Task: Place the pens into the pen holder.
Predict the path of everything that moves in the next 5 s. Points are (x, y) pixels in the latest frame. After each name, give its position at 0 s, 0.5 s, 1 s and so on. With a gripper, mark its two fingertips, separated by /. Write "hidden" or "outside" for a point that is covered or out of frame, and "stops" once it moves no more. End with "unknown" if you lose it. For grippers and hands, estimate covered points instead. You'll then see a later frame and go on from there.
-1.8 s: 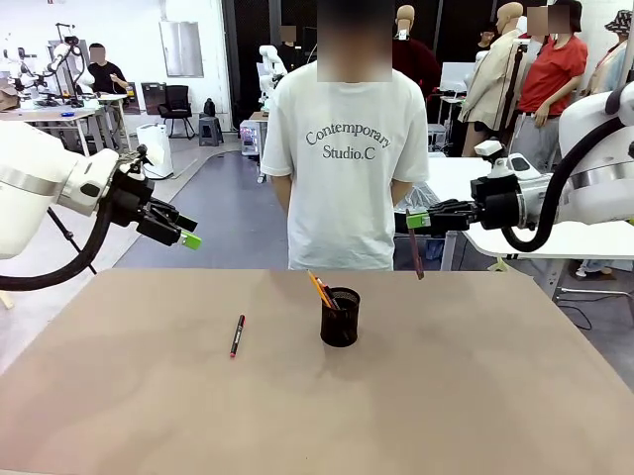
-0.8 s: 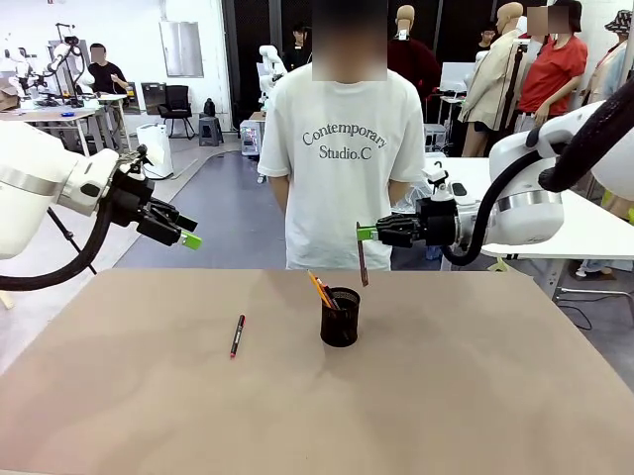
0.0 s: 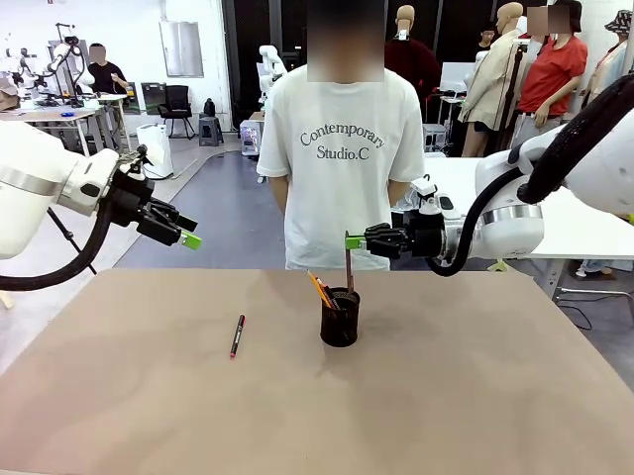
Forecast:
brown pen: (349, 263) (334, 303) stops
robot's right gripper: (345, 240)/(345, 242) (346, 236)/(348, 245) (354, 221)/(359, 237) (356, 221)/(360, 237) (372, 217)/(378, 232) (412, 209)/(422, 223) (448, 218)/(460, 235) stops

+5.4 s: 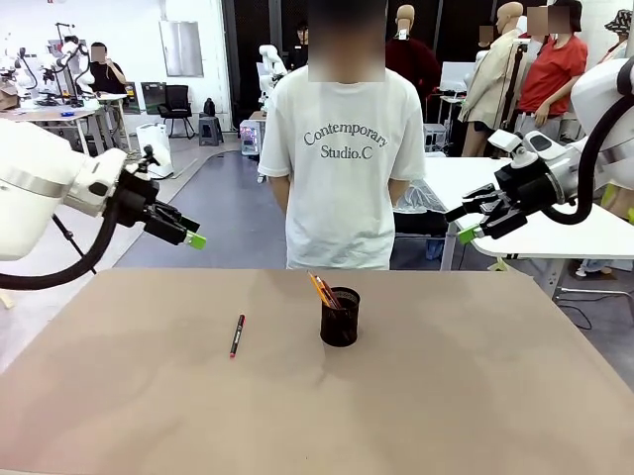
robot's left gripper: (204, 244)/(198, 228) (229, 263)/(205, 251) (221, 281)/(192, 271) (222, 282)/(194, 272) (222, 283)/(193, 273) (221, 285)/(191, 279) (234, 280)/(199, 277) (255, 293)/(220, 290) (258, 310)/(223, 306) (259, 313)/(224, 309) (252, 320)/(216, 317)

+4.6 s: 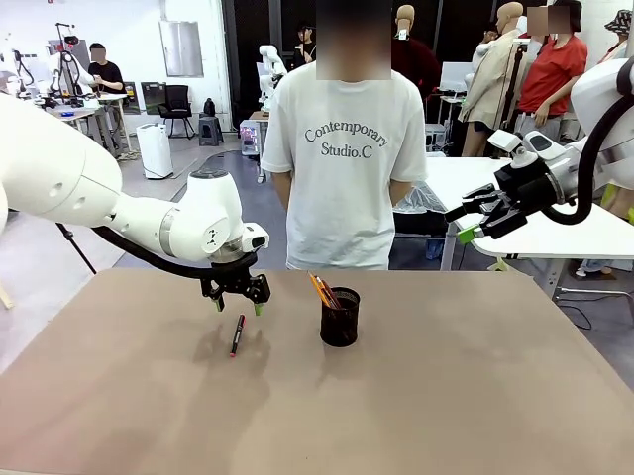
black marker with red ends: (238, 335) (238, 335) (238, 335) (238, 335) (238, 335) (238, 333) (253, 318) (269, 288) (264, 258) (255, 249) (259, 254)
robot's left gripper: (259, 313)/(224, 309) (252, 321)/(215, 318) (257, 323)/(221, 321) (259, 326)/(224, 323) (251, 326)/(233, 324) (245, 326)/(240, 325) (262, 311)/(257, 311) (290, 271)/(287, 270) (270, 238)/(268, 237) (257, 244)/(255, 243) (263, 240)/(262, 239)

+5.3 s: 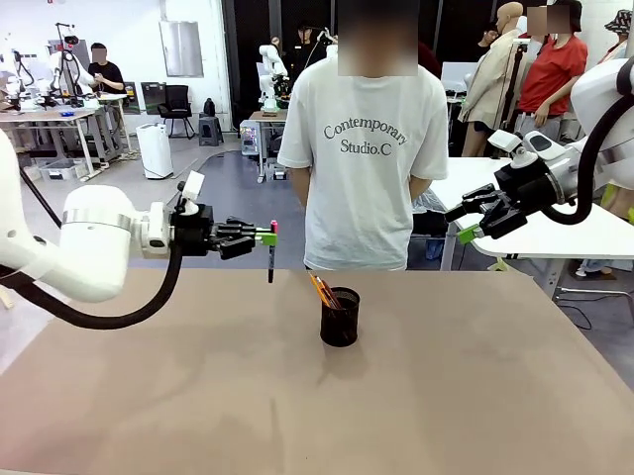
black marker with red ends: (272, 252) (308, 242) (338, 243) (346, 259) (350, 274) (345, 290) (341, 305) stops
robot's left gripper: (278, 240)/(278, 237) (314, 228)/(315, 225) (343, 232)/(343, 229) (355, 247)/(355, 244) (355, 258)/(356, 255) (354, 259)/(355, 250) (348, 262)/(351, 244) (345, 261)/(347, 241) (347, 263)/(349, 243) (331, 277)/(334, 256) (281, 286)/(285, 266)

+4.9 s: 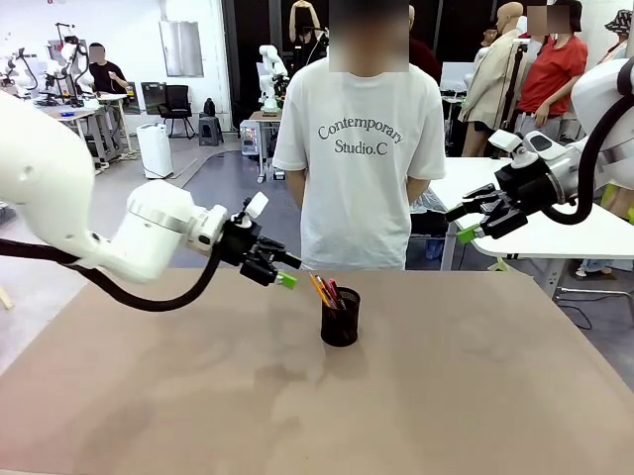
robot's left gripper: (291, 285)/(297, 265) (245, 274)/(247, 256) (219, 253)/(219, 234) (215, 243)/(213, 222) stops

